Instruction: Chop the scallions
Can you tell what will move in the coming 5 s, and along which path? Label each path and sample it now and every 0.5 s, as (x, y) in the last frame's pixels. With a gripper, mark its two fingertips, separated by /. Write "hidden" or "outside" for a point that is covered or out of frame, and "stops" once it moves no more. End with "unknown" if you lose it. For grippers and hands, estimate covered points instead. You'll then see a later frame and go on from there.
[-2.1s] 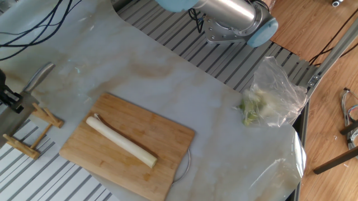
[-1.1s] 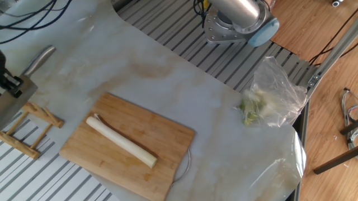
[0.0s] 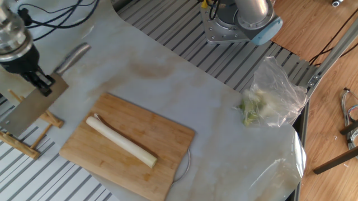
steel cleaver: (41, 93) (51, 97) (57, 99) (58, 102) (65, 103) (76, 106) (85, 109) (89, 112) (89, 113) (90, 114) (94, 113)
gripper: (48, 93)/(48, 93) (57, 96)/(57, 95) (63, 98)/(63, 98) (65, 101)/(64, 100) (66, 101)/(66, 100) (80, 104)/(80, 103) (91, 108)/(90, 108) (95, 110)/(95, 110) (94, 111)/(94, 111) (95, 112)/(95, 112) (100, 113)/(99, 112)

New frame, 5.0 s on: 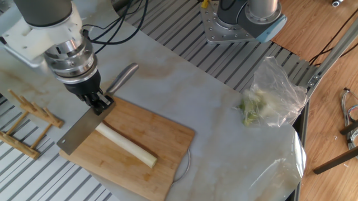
steel cleaver: (94, 113) (95, 110) (93, 112) (96, 116) (95, 117) (95, 119) (97, 119) stops
gripper: (100, 112)/(99, 112) (100, 109)/(100, 109) (97, 111)/(97, 111) (101, 115)/(100, 115) (100, 116)/(100, 116) (99, 118)/(99, 118) (101, 118)/(101, 117) stops

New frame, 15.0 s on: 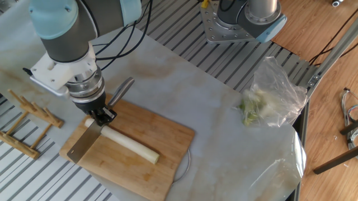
white scallion stalk: (123, 141) (123, 141) (123, 141) (123, 141) (123, 141) (124, 139) (128, 136) stops
gripper: (102, 124)/(101, 124) (104, 124)/(103, 124) (104, 124)/(104, 123) (106, 123)/(105, 123) (106, 123)/(106, 123) (106, 122)/(105, 121) (106, 118)/(106, 117) (108, 119)/(107, 119) stops

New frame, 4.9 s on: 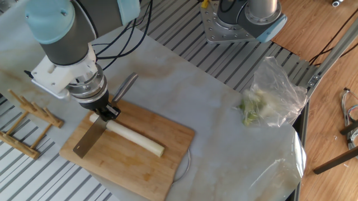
white scallion stalk: (128, 135) (127, 135) (126, 138) (127, 138) (127, 137) (133, 128) (134, 126) (134, 127) (133, 128) (131, 131) (130, 136)
gripper: (106, 121)/(106, 121) (107, 119)/(107, 119) (105, 124)/(105, 123) (105, 124)/(105, 123) (106, 121)/(106, 121) (110, 117)/(110, 116) (111, 113)/(110, 112) (111, 115)/(110, 115) (110, 117)/(109, 116) (108, 121)/(108, 120) (106, 124)/(105, 124)

